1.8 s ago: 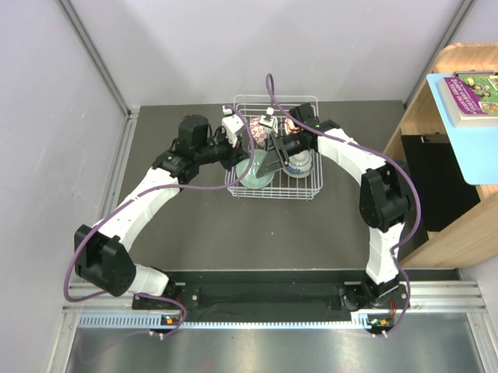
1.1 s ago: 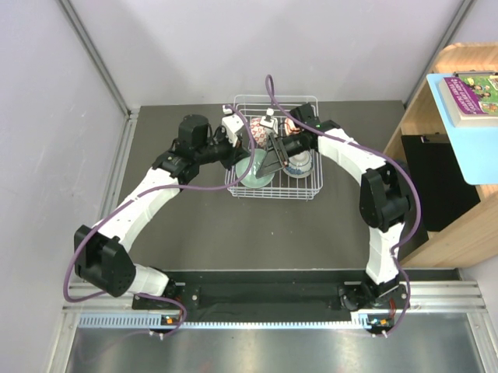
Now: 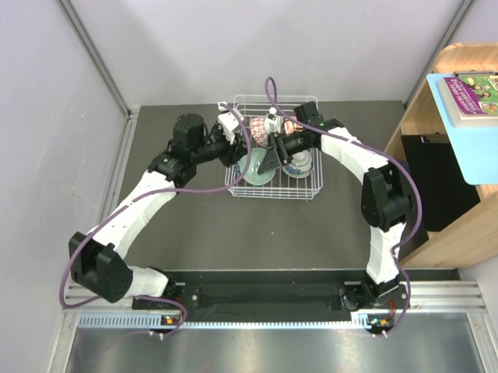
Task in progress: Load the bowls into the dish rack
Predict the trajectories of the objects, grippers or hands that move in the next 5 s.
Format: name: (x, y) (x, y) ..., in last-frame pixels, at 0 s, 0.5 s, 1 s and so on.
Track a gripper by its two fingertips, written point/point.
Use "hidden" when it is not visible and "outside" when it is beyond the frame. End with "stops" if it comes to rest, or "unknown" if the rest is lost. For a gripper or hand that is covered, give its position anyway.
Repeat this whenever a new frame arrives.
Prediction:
pale green bowl: (258, 166) (271, 155) (281, 155) (282, 159) (282, 160) (283, 158) (287, 155) (293, 153) (298, 151) (300, 154) (300, 163)
white wire dish rack: (275, 148) (275, 148) (275, 148) (275, 148) (275, 148) (275, 148) (275, 148) (283, 148) (288, 148) stops
blue zigzag bowl: (250, 166) (250, 166) (250, 166) (250, 166) (250, 166) (250, 166) (251, 166) (258, 168) (265, 170) stops
white bowl with blue flowers: (298, 163) (298, 163) (298, 163) (298, 163) (298, 163) (298, 163) (298, 164) (304, 164) (310, 164) stops
red diamond-patterned bowl: (262, 130) (262, 130) (262, 130) (262, 130) (262, 130) (262, 130) (263, 131) (267, 132) (271, 133) stops
orange and white bowl: (297, 130) (297, 130) hidden (297, 130) (297, 130) (297, 130) (298, 130) (303, 130) hidden (307, 131) (307, 131)
robot's left gripper: (246, 143)/(250, 149) (222, 132)/(242, 151) (217, 149)/(234, 167) (212, 159)/(229, 175) (212, 152)/(231, 166) (221, 155)/(230, 161) (230, 161)/(231, 161) (238, 165)/(238, 166) (243, 170)/(246, 174) (212, 153)/(229, 167) (202, 152)/(221, 167)
robot's right gripper: (258, 172)/(263, 171) (274, 161)/(284, 155) (285, 159)/(296, 148) (281, 168)/(290, 154) (280, 168)/(291, 155) (281, 166)/(293, 154) (288, 163)/(301, 152) (292, 161)/(305, 151) (298, 158)/(312, 149) (300, 163)/(314, 154) (298, 173)/(310, 162)

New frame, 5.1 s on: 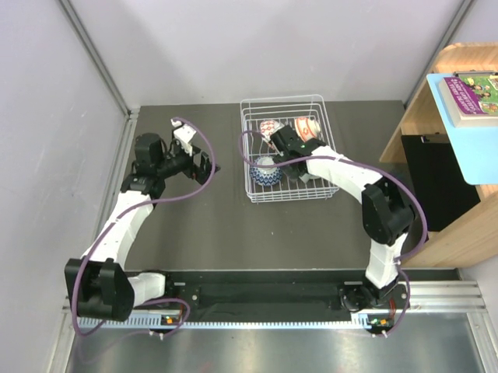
pale green bowl: (300, 166) (300, 171) hidden (294, 181) (293, 183) (291, 188) stops
robot's left gripper: (201, 150)/(219, 166) (200, 152)/(219, 168) (199, 152)/(218, 168) (198, 154)/(217, 170) (197, 154)/(217, 170) (197, 154)/(216, 170) (197, 155)/(216, 170) (203, 161)/(220, 176) (224, 147)/(241, 162) (229, 148)/(248, 161) (242, 154)/(249, 159)
robot's right gripper: (299, 174)/(311, 163) (299, 178)/(309, 165) (298, 180)/(306, 167) (287, 185)/(301, 163) (280, 190)/(293, 167) (272, 187)/(285, 164) (269, 182)/(282, 158) (282, 155)/(301, 134) (324, 139)/(345, 129) (326, 155)/(341, 148) (329, 152)/(335, 150)

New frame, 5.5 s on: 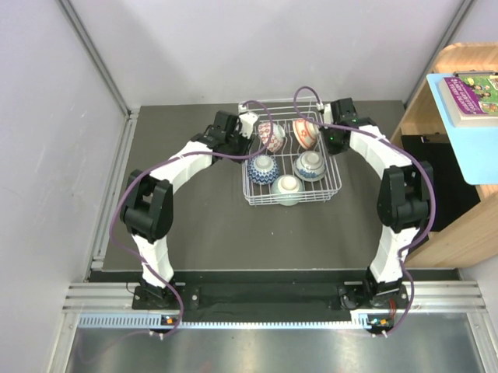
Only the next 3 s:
pale green bowl: (287, 190) (277, 193) (271, 201) (269, 206) stops
white wire dish rack: (288, 152) (279, 154) (272, 161) (270, 165) stops
blue zigzag bowl: (263, 169) (254, 172) (247, 180) (246, 184) stops
white bowl with blue flowers: (310, 166) (301, 170) (295, 178) (294, 184) stops
red diamond-patterned bowl: (272, 136) (264, 139) (257, 145) (256, 149) stops
orange and white bowl: (306, 133) (298, 137) (291, 143) (290, 147) stops
robot's left gripper: (241, 153)/(247, 157) (233, 156)/(238, 159) (226, 165)/(231, 168) (224, 168)/(229, 172) (222, 162)/(240, 179) (189, 134)/(213, 152) (156, 167)/(183, 177)
robot's right gripper: (329, 154)/(330, 153) (320, 158)/(322, 157) (314, 165)/(315, 164) (313, 171)/(314, 170) (299, 179)/(316, 165) (307, 163)/(331, 145) (339, 179)/(368, 157)

